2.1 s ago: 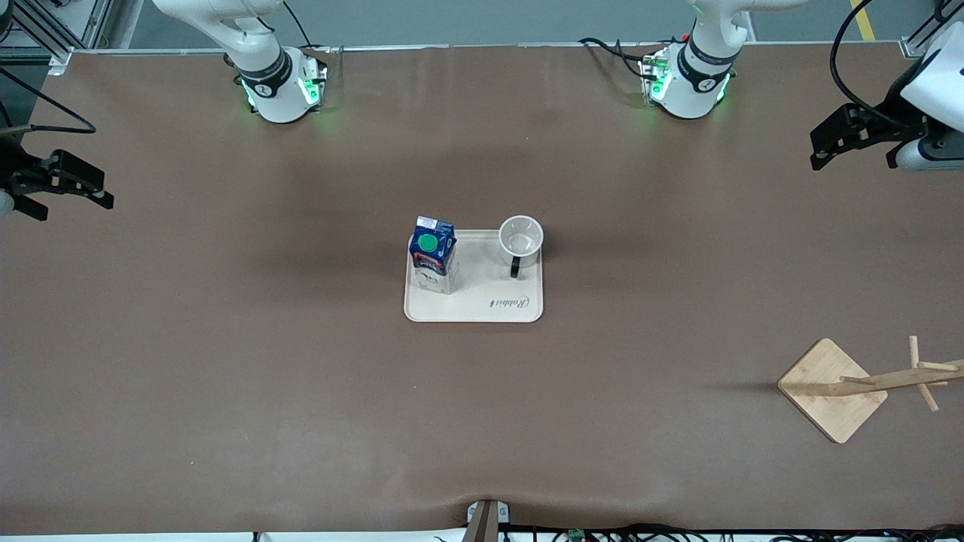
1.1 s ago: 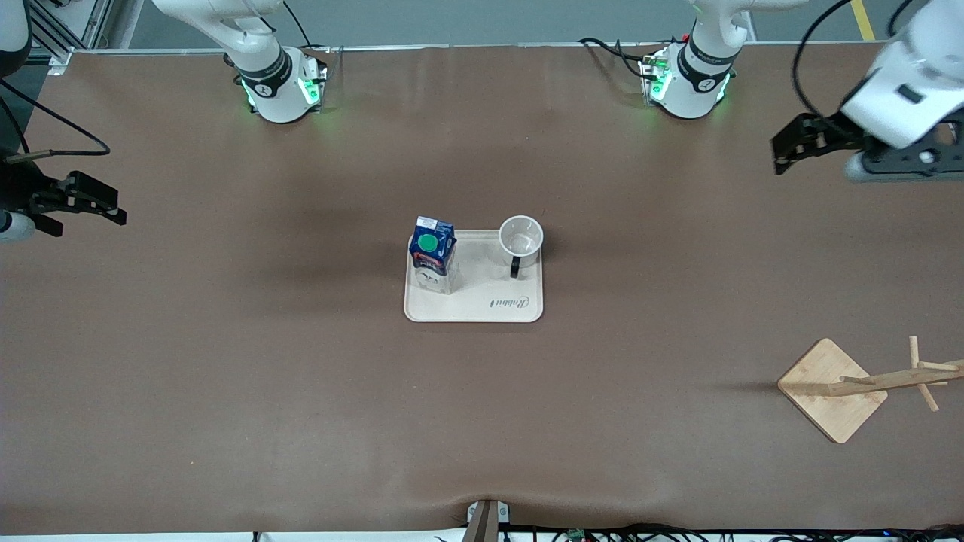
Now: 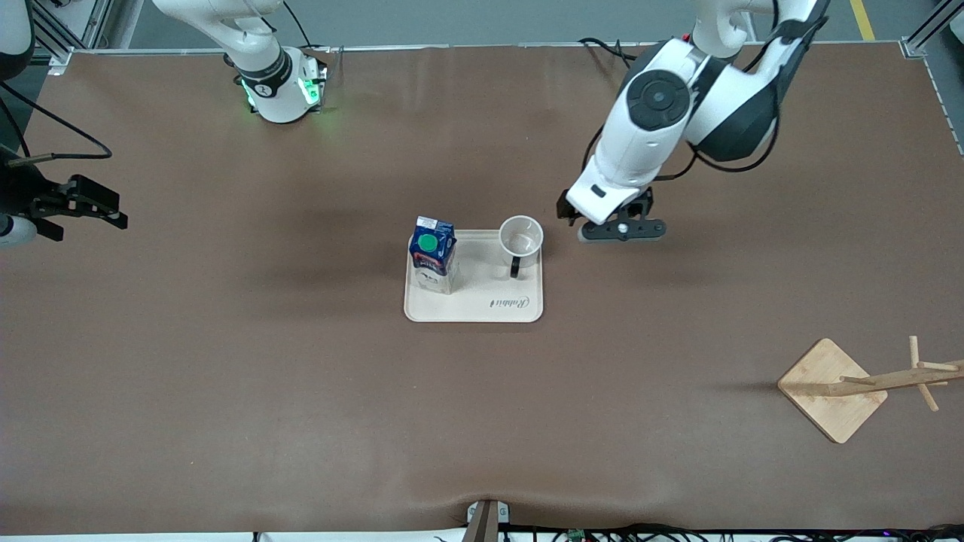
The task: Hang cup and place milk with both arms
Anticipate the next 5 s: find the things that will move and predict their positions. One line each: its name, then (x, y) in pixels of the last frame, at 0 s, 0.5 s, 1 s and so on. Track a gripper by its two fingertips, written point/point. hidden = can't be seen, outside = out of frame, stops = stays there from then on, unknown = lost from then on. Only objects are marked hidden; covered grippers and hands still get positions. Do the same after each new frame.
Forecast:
white smiley mug: (520, 242) (520, 242) (520, 242) (524, 250) (547, 269) (590, 291) (691, 339) (775, 383) (827, 406) (852, 399) (864, 375)
robot's left gripper: (573, 220)/(621, 219) (538, 228)/(576, 222) (528, 231)/(555, 224) (537, 233)/(541, 231) (560, 251)/(563, 250) (611, 276)/(614, 274) (706, 318)/(708, 316) (791, 360)/(793, 358) (835, 380)/(836, 377) (848, 381)/(849, 378) (872, 346)/(873, 343)
robot's right gripper: (64, 235)/(124, 224) (63, 235)/(122, 224) (69, 242)/(128, 232) (85, 273)/(141, 263) (116, 271)/(171, 266) (177, 262)/(229, 261) (264, 238)/(315, 243) (338, 221)/(387, 228) (380, 219)/(426, 226) (395, 231)/(440, 239) (404, 233)/(448, 243)

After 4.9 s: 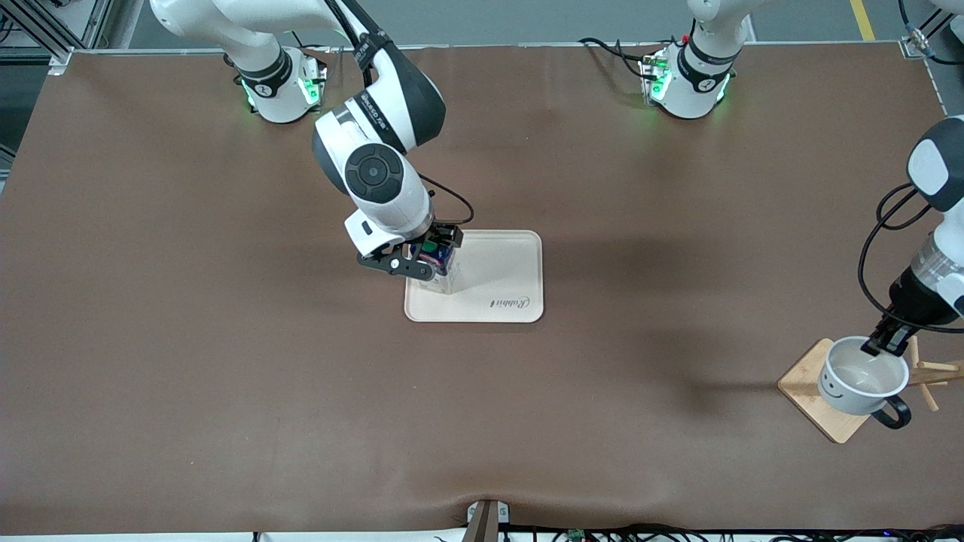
white smiley mug: (863, 379) (866, 348) (881, 343) (886, 340) (893, 336) (900, 332) (897, 331) (898, 373) (900, 377) (902, 361) (901, 369)
blue and white milk carton: (432, 254) (432, 254) (432, 254) (432, 254) (399, 257) (366, 260) (305, 268) (239, 275) (184, 273) (187, 266) (196, 266)
robot's left gripper: (869, 351)/(871, 348) (875, 322)/(877, 319) (889, 318)/(891, 315) (894, 315)/(896, 313) (904, 312)/(905, 309) (909, 308)/(911, 305) (905, 307)/(906, 305) (900, 317)/(913, 295) (893, 318)/(922, 284) (856, 296)/(903, 272) (833, 265)/(887, 243)
robot's right gripper: (404, 233)/(447, 243) (407, 236)/(450, 246) (413, 239)/(455, 249) (420, 242)/(448, 249) (399, 233)/(428, 241) (348, 245)/(379, 254) (273, 258)/(304, 264) (193, 269)/(225, 273) (137, 270)/(168, 273) (146, 264)/(174, 267) (162, 266)/(188, 269)

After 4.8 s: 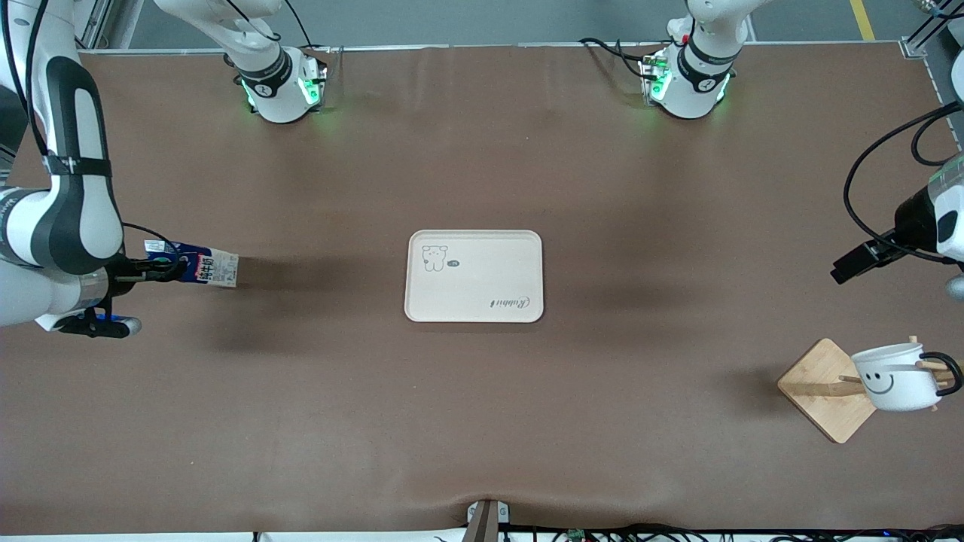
robot's left gripper: (837, 277)/(889, 255) (819, 258)/(874, 238) (809, 250)/(866, 231) (811, 242)/(871, 227) (791, 202)/(857, 190) (807, 180)/(877, 173) (811, 174)/(881, 169) (808, 175)/(878, 169) (800, 167)/(868, 163) (801, 168)/(868, 163) (813, 170)/(880, 165)
robot's right gripper: (155, 263)/(183, 265) (162, 268)/(189, 269) (161, 268)/(189, 269) (150, 270)/(192, 271) (150, 270)/(192, 271) (139, 282)/(182, 282) (108, 318)/(159, 313) (70, 288)/(128, 280) (54, 223)/(112, 214) (51, 211)/(110, 203) (49, 211)/(108, 204)

